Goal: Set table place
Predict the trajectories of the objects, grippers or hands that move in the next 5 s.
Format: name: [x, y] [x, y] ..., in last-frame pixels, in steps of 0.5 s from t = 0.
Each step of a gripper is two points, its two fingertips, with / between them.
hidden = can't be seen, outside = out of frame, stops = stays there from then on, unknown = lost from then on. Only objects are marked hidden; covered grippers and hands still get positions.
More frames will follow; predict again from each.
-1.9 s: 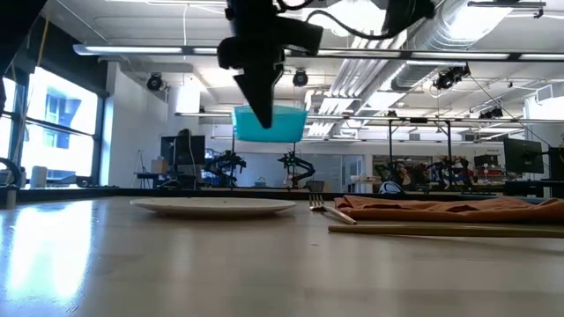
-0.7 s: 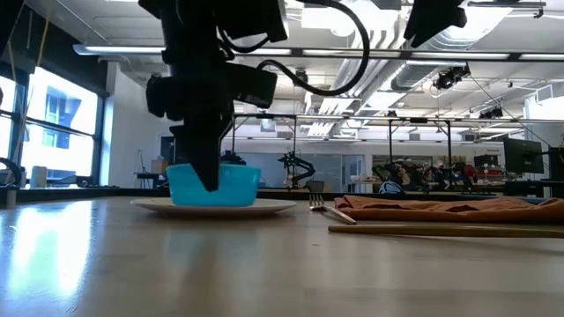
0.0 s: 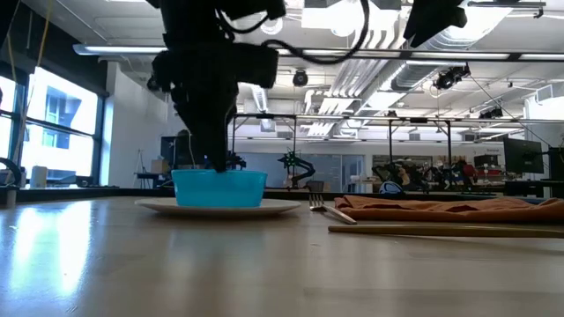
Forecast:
wooden spoon: [458, 231] [458, 231] [458, 231] [458, 231] [458, 231] [462, 205] [446, 106] [387, 82] [351, 68] [352, 68] [341, 78]
robot's left gripper: [222, 173]/[221, 173] [284, 105]/[283, 99] [240, 80]/[239, 80] [212, 63]/[213, 64] [211, 63]/[211, 63] [211, 64]/[210, 62] [232, 55]/[229, 50] [268, 31]/[264, 19] [288, 73]/[285, 64] [303, 62]/[302, 53] [298, 62]/[298, 61]
robot's right gripper: [405, 40]/[412, 48] [419, 44]/[426, 52] [447, 82]/[453, 96] [532, 134]/[528, 151] [524, 235]/[510, 236] [527, 256]/[525, 256] [408, 94]/[408, 94] [348, 74]/[348, 74] [338, 69]/[338, 69] stops

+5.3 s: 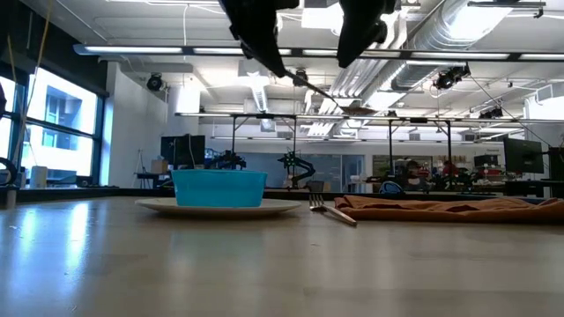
wooden spoon: [324, 94] [234, 132] [191, 146] [184, 159] [184, 162] [180, 165] stops
orange cloth napkin: [451, 210] [451, 210] [451, 210] [451, 210] [451, 210] [451, 210] [451, 210] [451, 210] [451, 210] [451, 210] [469, 210]
robot's left gripper: [284, 76]/[284, 76] [207, 102]/[207, 101] [162, 117]/[162, 116] [148, 132]/[147, 131] [152, 131]/[151, 130] [158, 134]/[155, 127] [179, 97]/[179, 90] [163, 58]/[164, 58] [161, 52]/[161, 52] stops
robot's right gripper: [342, 59]/[343, 65] [365, 17]/[368, 23] [364, 18]/[368, 21] [357, 19]/[362, 23] [356, 19]/[361, 22] [356, 19]/[361, 22] [350, 44]/[355, 47] [341, 149]/[341, 149] [426, 188]/[426, 188] [430, 232]/[430, 232] [420, 194]/[420, 194]

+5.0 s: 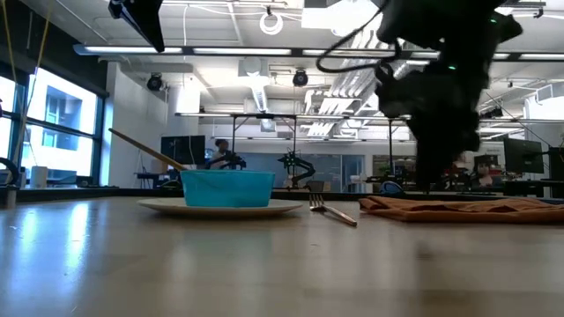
metal fork: [330, 210] [327, 210] [316, 210] stops
robot's left gripper: [162, 52]/[162, 52] [162, 52]/[162, 52] [160, 52]/[160, 52] [160, 52]/[160, 52] [160, 52]/[160, 52] [160, 52]/[160, 52] [160, 52]/[160, 52] [156, 51]/[156, 51] [148, 85]/[148, 85] [134, 99]/[134, 99] [134, 116]/[134, 116]
robot's right gripper: [420, 194]/[420, 194] [351, 215]/[351, 215] [337, 206]/[337, 206] [334, 200]/[334, 200] [327, 196]/[327, 196] [325, 197]/[325, 197] [319, 199]/[319, 199] [332, 149]/[332, 149] [356, 48]/[356, 48] [402, 55]/[402, 55] [425, 94]/[425, 94]

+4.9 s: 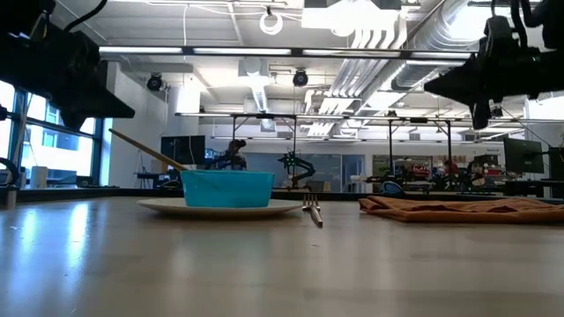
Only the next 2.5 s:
robot's right gripper: [423, 86]/[423, 86] [426, 101]/[426, 101] stops

